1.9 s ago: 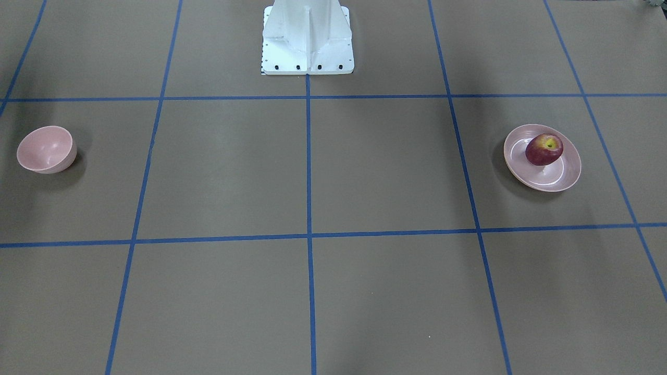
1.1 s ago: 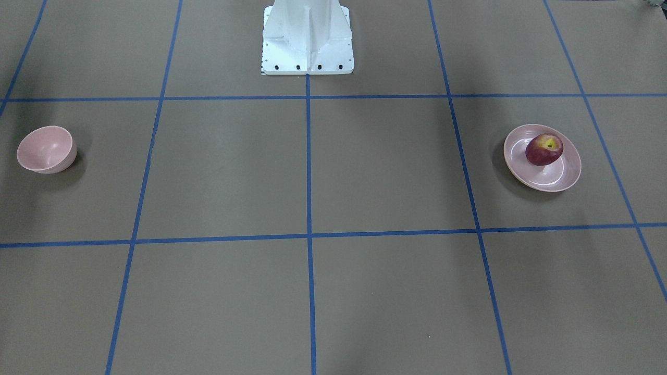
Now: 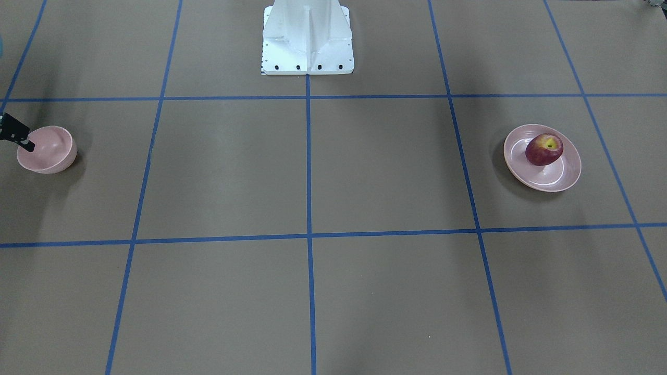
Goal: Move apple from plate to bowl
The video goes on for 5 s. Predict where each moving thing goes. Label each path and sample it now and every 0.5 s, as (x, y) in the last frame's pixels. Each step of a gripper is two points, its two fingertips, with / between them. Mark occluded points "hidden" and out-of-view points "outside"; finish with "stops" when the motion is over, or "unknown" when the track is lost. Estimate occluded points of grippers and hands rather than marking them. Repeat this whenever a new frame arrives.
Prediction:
small pink bowl: (47, 150) (45, 146) (55, 148) (119, 156) (232, 162) (291, 165) (308, 166) stops
robot's left gripper: outside outside outside outside outside outside outside outside outside outside outside/(628, 126)
robot's right gripper: (34, 149)/outside (32, 145)/(16, 146) (34, 151)/(33, 151) (90, 164)/(89, 164) (218, 164)/(217, 164) (279, 163)/(278, 163) (287, 162)/(286, 162) (293, 162)/(284, 161) (272, 180)/(235, 176) (126, 213)/(81, 214) outside

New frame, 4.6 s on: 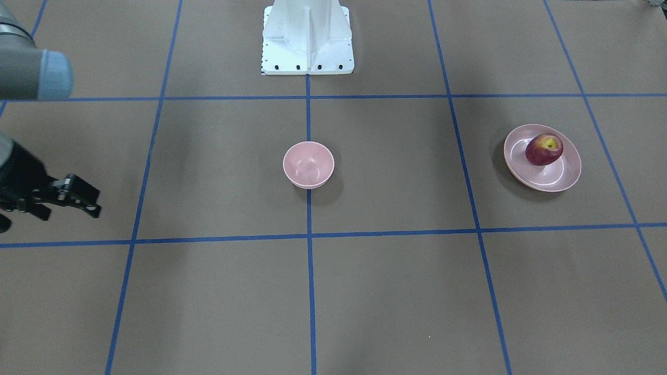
red apple: (544, 149) (544, 149) (544, 149) (544, 149) (544, 149) (544, 149) (537, 145) (525, 139) (451, 139) (366, 140) (323, 146)
robot's left gripper: outside (663, 143)/(624, 128) (622, 149)/(584, 139) (575, 151)/(539, 143) (566, 152)/(532, 144) (558, 159)/(525, 151) (552, 163)/(524, 155) (534, 152)/(507, 143) (471, 148)/(442, 142) (374, 142)/(343, 142) (334, 153)/(302, 154)
robot's right gripper: (102, 214)/(55, 216) outside outside outside stops

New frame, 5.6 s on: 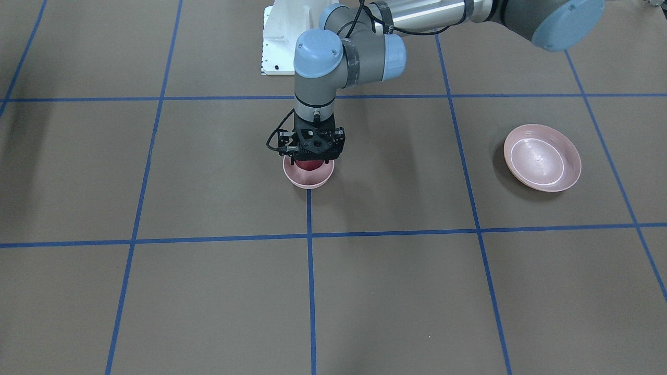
robot's left gripper: (325, 161)/(295, 162) (325, 162)/(291, 162) (324, 159)/(288, 158) (366, 144)/(328, 140) (509, 131)/(469, 120) (653, 117)/(608, 104) outside/(664, 94) outside outside stops

